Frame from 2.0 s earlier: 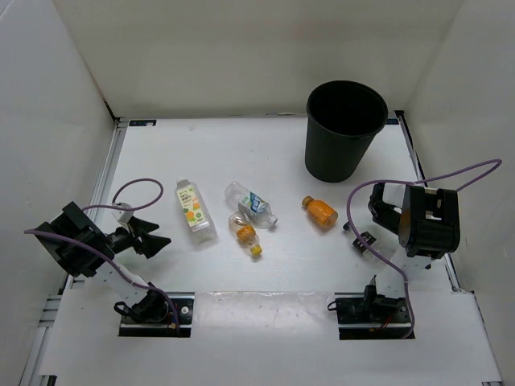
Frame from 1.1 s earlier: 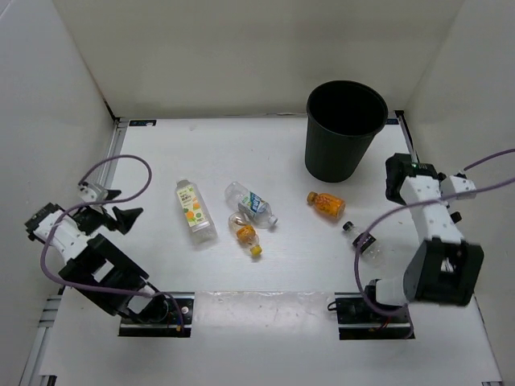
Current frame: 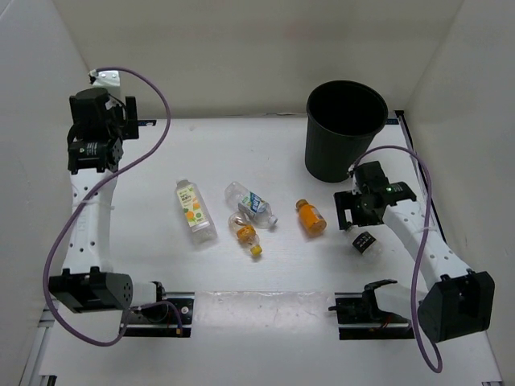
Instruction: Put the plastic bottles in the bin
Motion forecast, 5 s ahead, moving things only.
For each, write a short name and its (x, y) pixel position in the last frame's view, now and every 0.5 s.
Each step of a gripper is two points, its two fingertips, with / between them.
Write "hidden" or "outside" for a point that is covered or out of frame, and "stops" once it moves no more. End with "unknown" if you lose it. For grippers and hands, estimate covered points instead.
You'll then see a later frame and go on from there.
large clear bottle with fruit label: (196, 211) (196, 211) (196, 211) (196, 211) (196, 211) (196, 211) (196, 211) (186, 214) (177, 214) (178, 214) (185, 211)
orange juice bottle: (311, 218) (304, 220) (306, 219) (315, 215) (321, 210) (323, 208) (319, 212) (313, 216) (309, 218) (314, 216) (319, 212)
small clear bottle with black label: (364, 241) (363, 241) (357, 236) (350, 177) hidden hidden hidden hidden hidden hidden hidden
robot's left gripper: (91, 123)/(126, 123) (68, 135)/(105, 129) (87, 165)/(122, 162) (150, 190)/(177, 196) (160, 210)/(186, 213) (179, 204)/(203, 205) (179, 200)/(204, 202) (173, 200)/(199, 203) (160, 205)/(186, 202) (165, 206)/(188, 202) (175, 205)/(196, 201)
robot's right gripper: (343, 227)/(372, 223) (346, 239)/(373, 232) (355, 241)/(360, 240) (350, 188)/(366, 185) (346, 72)/(365, 74) (326, 100)/(355, 103) (337, 103)/(369, 109) (335, 122)/(366, 128) (338, 121)/(369, 127) (340, 122)/(372, 128) (342, 122)/(375, 128)

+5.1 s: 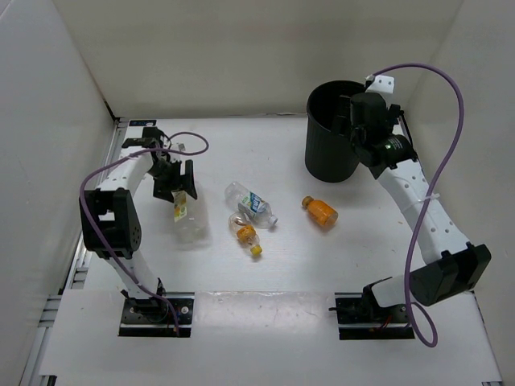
large clear bottle with fruit label: (186, 211) (201, 199) (209, 200) (210, 201) (208, 202) (207, 201) (204, 201) (205, 169) (243, 104) (328, 54) (344, 83)
robot's left gripper: (175, 201)/(196, 197) (176, 184)/(197, 183) (184, 194)/(206, 196) (198, 193)/(220, 197) (198, 195)/(221, 200) (198, 195)/(221, 200) (194, 195)/(217, 202) (194, 195)/(215, 202) (214, 66)/(241, 75) (322, 65)/(344, 80) (329, 80)/(351, 98)
robot's right gripper: (343, 121)/(375, 128) (345, 125)/(377, 132) (346, 130)/(379, 136) (349, 138)/(382, 144) (352, 143)/(384, 149) (352, 145)/(385, 151) (353, 145)/(385, 151) (356, 144)/(389, 151) (367, 161)/(400, 172) (368, 177)/(399, 189) (357, 191)/(389, 198)

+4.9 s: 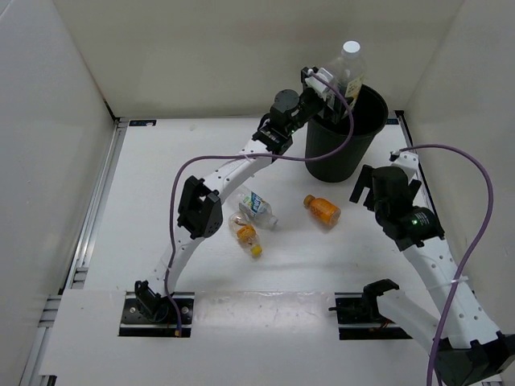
large clear bottle with fruit label: (344, 82) (349, 94) (351, 101) (346, 108) (343, 119) (339, 136) (336, 143) hidden (336, 143) stops
orange juice bottle: (323, 210) (323, 210) (323, 210) (323, 210) (323, 210) (323, 210) (323, 210) (323, 210) (320, 207) (304, 191) (350, 52)
robot's left gripper: (331, 80)/(353, 98) (333, 91)/(352, 111) (335, 96)/(351, 118) (332, 103)/(348, 124) (331, 107)/(347, 128) (336, 99)/(351, 122) (280, 74)/(302, 94) (166, 123)/(195, 133) (134, 171)/(164, 176) (131, 183)/(161, 186) (129, 196)/(158, 200)
robot's right gripper: (360, 189)/(391, 199) (351, 194)/(383, 198) (381, 90)/(420, 95) (363, 58)/(363, 58) (348, 86)/(348, 86) (350, 106)/(350, 106) (357, 100)/(391, 101) (308, 207)/(332, 192) (313, 223)/(332, 205) (302, 206)/(317, 196) (332, 57)/(358, 58)

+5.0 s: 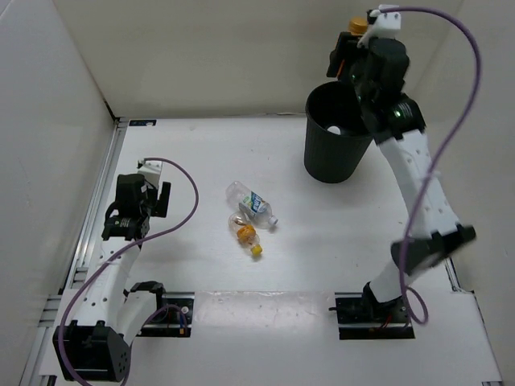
clear bottle with blue label: (251, 204) (251, 204) (251, 205) (251, 207) (253, 206) (280, 170) (333, 94) (336, 103) stops
small clear bottle with yellow cap: (245, 234) (245, 234) (245, 234) (243, 239) (241, 245) (242, 240) (241, 244) (241, 241) (241, 242) (241, 241) (251, 219)
orange juice bottle: (352, 48) (340, 113) (344, 117) (344, 116) (344, 116) (344, 116) (344, 117) hidden hidden (348, 117) (348, 117)
robot's left gripper: (129, 196)/(158, 201) (124, 201)/(153, 205) (123, 203)/(152, 206) (122, 206)/(152, 208) (131, 212)/(159, 216) (180, 212)/(199, 220) (190, 215)/(205, 222) (189, 214)/(205, 222) (156, 201)/(180, 205) (132, 202)/(160, 203) (134, 210)/(161, 210)
robot's right gripper: (332, 55)/(357, 56) (330, 108)/(359, 110) (284, 124)/(314, 112) (237, 211)/(255, 196) (241, 210)/(255, 200) (253, 176)/(269, 168) (330, 86)/(351, 90) (332, 90)/(362, 91) (264, 151)/(291, 136) (235, 240)/(249, 218) (237, 242)/(246, 231)

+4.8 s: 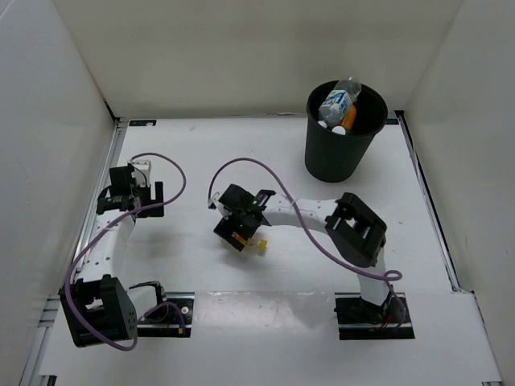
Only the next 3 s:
clear bottle with blue label: (339, 101) (339, 102) (338, 103) (332, 104) stops
small clear bottle with yellow cap: (241, 240) (266, 183) (325, 118) (362, 112) (362, 133) stops
robot's left gripper: (132, 210)/(159, 210) (138, 209)/(165, 209) (170, 173)/(194, 182) (236, 166)/(252, 186) (205, 185)/(223, 202) (166, 207)/(190, 212) (169, 207)/(192, 212)
robot's right gripper: (236, 246)/(249, 226) (244, 221)/(256, 211) (327, 74)/(349, 74) (353, 96)/(382, 103) (381, 94)/(415, 102) (362, 212)/(385, 229) (360, 217)/(381, 237)

